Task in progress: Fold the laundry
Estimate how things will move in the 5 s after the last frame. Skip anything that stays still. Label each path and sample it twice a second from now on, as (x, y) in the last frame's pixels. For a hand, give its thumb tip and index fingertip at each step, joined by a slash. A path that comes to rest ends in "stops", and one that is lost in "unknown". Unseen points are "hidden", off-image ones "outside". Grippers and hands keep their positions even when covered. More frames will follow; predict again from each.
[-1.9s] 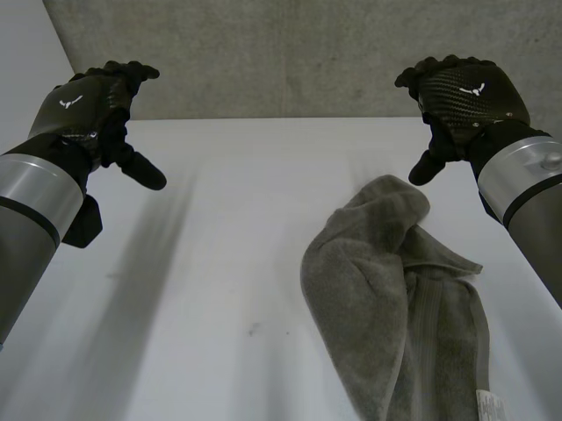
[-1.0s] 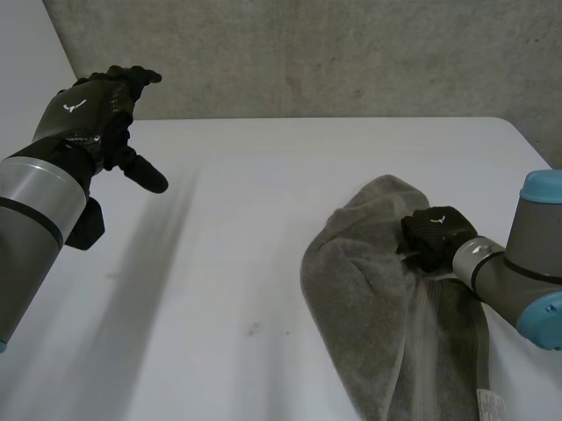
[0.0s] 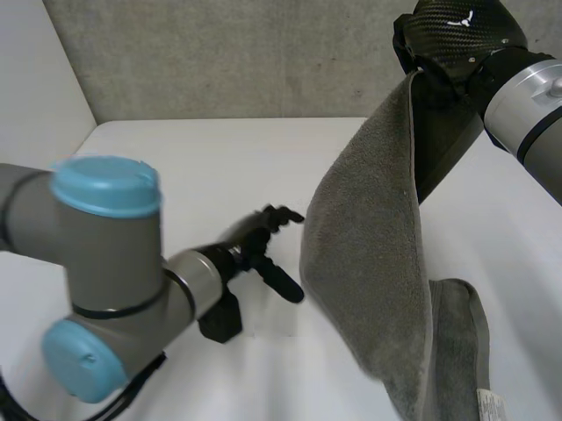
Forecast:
gray towel: (392, 251) (400, 260) (313, 203) (304, 219) (297, 232) (296, 243) (312, 218) (284, 212) (274, 93) (270, 202) (275, 210)
left hand: (299, 298)/(303, 219) (346, 268)/(357, 254) (223, 146)/(234, 134) (212, 229)/(220, 185) (209, 321)/(215, 255) (224, 318)/(229, 274) (212, 262)/(219, 239) (122, 246)/(139, 226) outside (167, 251)/(181, 236) (152, 265)/(166, 247)
right hand: (425, 89)/(410, 73) (417, 104)/(399, 87) (410, 110)/(399, 95) (406, 152)/(394, 132) (402, 188)/(391, 165) (395, 207)/(384, 183) (422, 168)/(411, 147) (462, 207)/(443, 192) outside (419, 241)/(396, 217) (435, 256)/(419, 237)

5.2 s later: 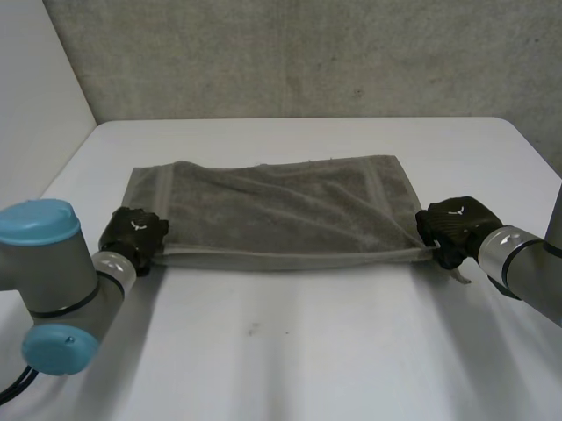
gray towel: (277, 213) (281, 225) (286, 236) (289, 246) (291, 246) (305, 249) (314, 251) (335, 255) (305, 261) (275, 266) (251, 272)
left hand: (146, 271)/(161, 252) (146, 250)/(163, 223) (146, 229)/(165, 195) (148, 217)/(171, 170) (158, 238)/(185, 162) (156, 243)/(185, 166) (156, 245)/(184, 168) (153, 243)/(179, 164) (156, 246)/(179, 163) (160, 250)/(180, 162) (167, 257)/(184, 167)
right hand: (442, 262)/(429, 245) (435, 241)/(417, 207) (428, 219)/(405, 170) (429, 218)/(404, 162) (464, 280)/(448, 249) (502, 262)/(490, 244) (489, 251)/(476, 230) (448, 193)/(435, 169) (390, 208)/(374, 182) (332, 222)/(314, 194) (286, 238)/(265, 206)

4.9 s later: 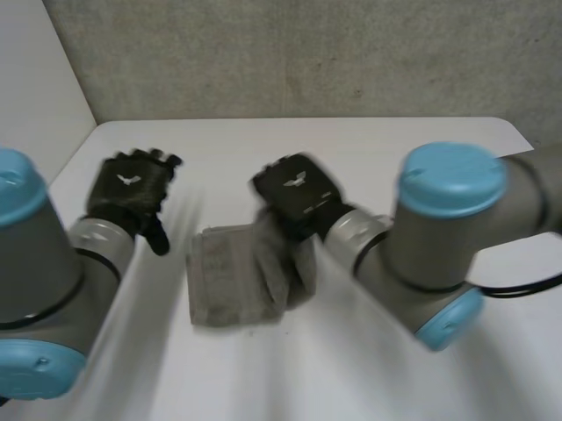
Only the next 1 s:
left hand: (163, 253)/(180, 161) (181, 275)/(198, 190) (199, 296)/(215, 218)
right hand: (285, 233)/(265, 204) (289, 258)/(264, 214) (293, 282)/(262, 224)

